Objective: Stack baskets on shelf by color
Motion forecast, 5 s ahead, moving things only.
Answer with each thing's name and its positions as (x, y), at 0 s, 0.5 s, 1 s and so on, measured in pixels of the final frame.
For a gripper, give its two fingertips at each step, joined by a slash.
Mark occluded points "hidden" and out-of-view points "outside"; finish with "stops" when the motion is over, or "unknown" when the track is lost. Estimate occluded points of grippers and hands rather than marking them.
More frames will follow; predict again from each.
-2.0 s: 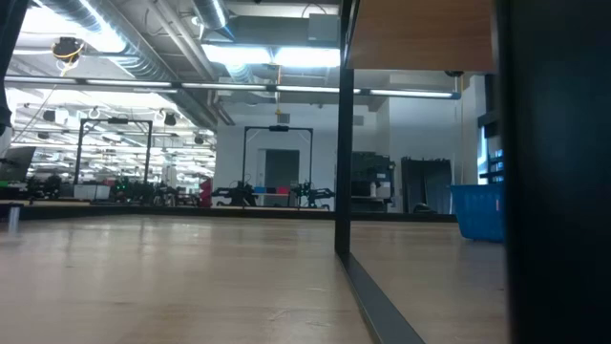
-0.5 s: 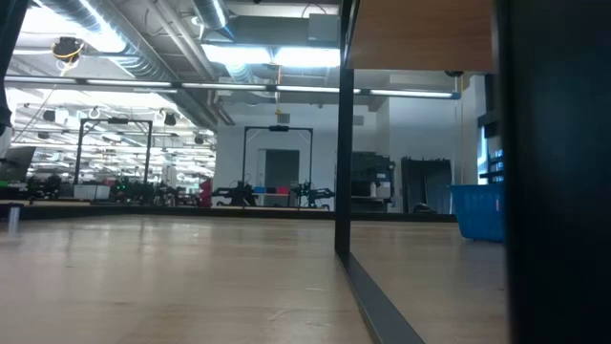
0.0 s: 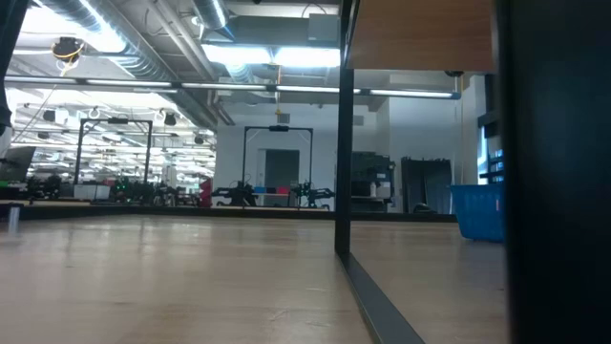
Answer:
left gripper: outside outside outside outside outside outside outside outside (314, 32)/(319, 29) (314, 65)/(318, 61) (314, 85)/(318, 80)

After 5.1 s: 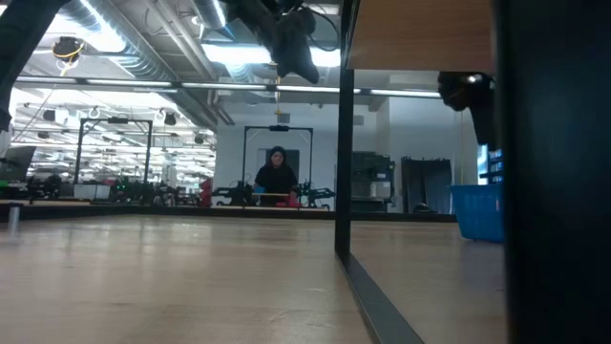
blue plastic basket: (495, 213) (495, 213) (495, 213) (489, 206) (493, 188) (470, 115) hidden hidden hidden hidden hidden
left gripper: (314, 85)/(318, 80) (316, 79)/(320, 75) (316, 79)/(320, 75) (316, 79)/(320, 75) (316, 79)/(320, 75) (316, 79)/(320, 75) (319, 76)/(322, 72) (324, 60)/(327, 56) (330, 45)/(333, 41) stops
right gripper: (481, 145)/(495, 151) (490, 176)/(505, 182) (496, 194)/(505, 197) (496, 194)/(502, 196) (495, 179)/(500, 181) (473, 103)/(478, 105) outside outside outside outside outside

